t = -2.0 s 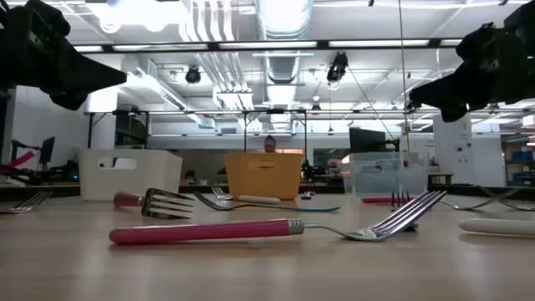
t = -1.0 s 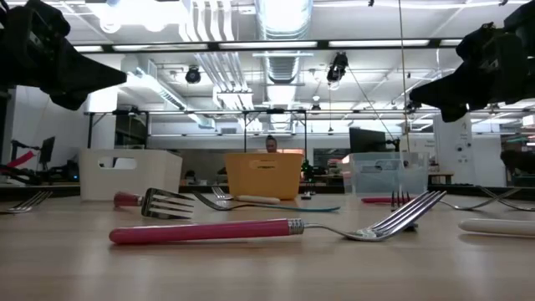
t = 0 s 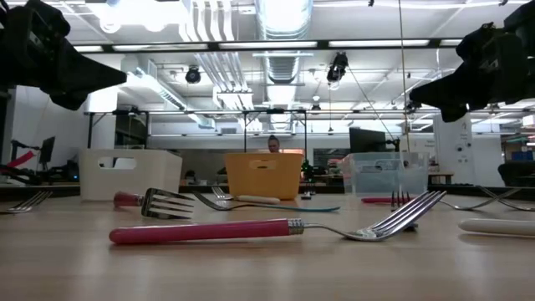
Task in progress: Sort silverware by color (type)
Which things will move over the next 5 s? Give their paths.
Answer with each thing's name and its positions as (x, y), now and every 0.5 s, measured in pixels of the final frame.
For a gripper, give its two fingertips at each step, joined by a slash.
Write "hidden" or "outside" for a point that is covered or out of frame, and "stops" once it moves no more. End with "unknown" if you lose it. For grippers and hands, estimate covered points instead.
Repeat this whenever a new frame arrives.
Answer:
robot's left gripper: (125, 77)/(125, 77) (125, 77)/(125, 77) (125, 77)/(125, 77) (123, 26)/(123, 26) (124, 35)/(124, 35) (123, 29)/(123, 29) outside outside outside outside outside
robot's right gripper: (413, 113)/(411, 115) (413, 113)/(411, 115) (413, 113)/(411, 114) (404, 94)/(403, 98) (404, 104)/(405, 108) (437, 131)/(438, 134) (488, 121)/(492, 126) outside outside outside (533, 138)/outside

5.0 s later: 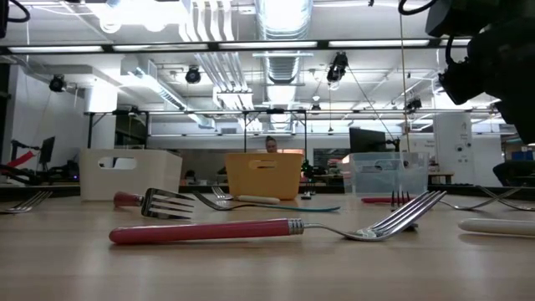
robot's right gripper: (533, 138)/outside (481, 136)/(484, 139) (482, 110)/(485, 116) (500, 142)/(503, 146) (519, 157)/(522, 161) (505, 148)/(508, 153) (475, 150)/(478, 154) (446, 147)/(449, 151) (424, 141)/(427, 145) (384, 126)/(387, 130) (350, 108)/(352, 113)

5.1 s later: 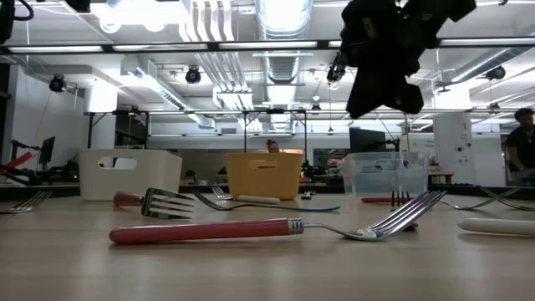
dark metal fork: (513, 203) (513, 203) (513, 203) (513, 203) (513, 203) (513, 203) (506, 168) (498, 132) (466, 100) (406, 94) (379, 120)
robot's right gripper: (351, 115)/(353, 119) (406, 144)/(408, 145) (526, 157)/(527, 157) outside outside outside outside outside (449, 96)/(449, 96) (360, 99)/(360, 99) (364, 128)/(364, 128)

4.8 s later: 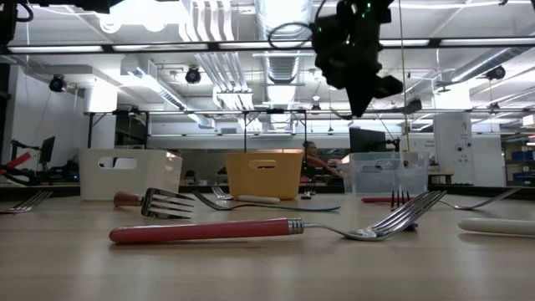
dark metal fork: (378, 110) (380, 134) (381, 155) (379, 164) (378, 174) (379, 182) (380, 189) stops
robot's left gripper: outside outside outside outside outside outside outside (147, 14)/(147, 14) (155, 16)/(155, 16) (157, 10)/(157, 10) (11, 107)/(11, 107)
robot's right gripper: (357, 118)/(358, 118) (368, 146)/(368, 146) (373, 158)/(373, 158) (371, 168)/(371, 168) (365, 173)/(366, 173) (361, 171)/(368, 172) (350, 131)/(356, 133) (321, 69)/(323, 73) (346, 65)/(346, 68) (346, 61)/(346, 62) (345, 60)/(345, 61)

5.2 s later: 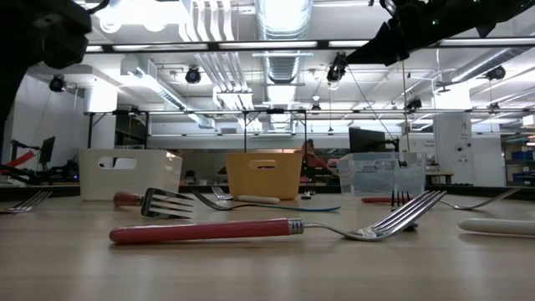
white-handled fork: (22, 204) (22, 204) (22, 204) (23, 203) (25, 202) (52, 174) (96, 129) (126, 124) (131, 143) (129, 157) (127, 164)
robot's left gripper: outside outside outside outside outside outside (110, 118)/(111, 118) (144, 129)/(145, 129) (141, 146)/(142, 146) (137, 159)/(138, 159) (135, 164)/(136, 164)

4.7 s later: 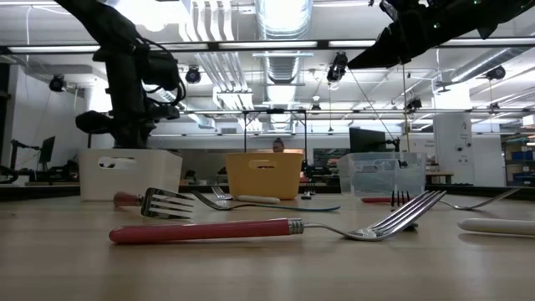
robot's left gripper: (136, 163)/(137, 163) (134, 166)/(135, 166) (131, 178)/(132, 178) (130, 184)/(131, 184) (128, 186)/(133, 186) (147, 153)/(150, 153) (182, 96)/(184, 94) (185, 101)/(186, 101) (188, 109)/(189, 109) (199, 107)/(200, 108) (163, 143)/(159, 143)
robot's right gripper: (347, 66)/(347, 67) (347, 67)/(347, 67) (348, 67)/(347, 68) (348, 68)/(347, 69) (348, 69)/(348, 70) (347, 66)/(347, 67) (339, 88)/(340, 90) (344, 118)/(345, 120) (430, 131)/(430, 133) (483, 127)/(483, 129) (458, 121)/(458, 124)

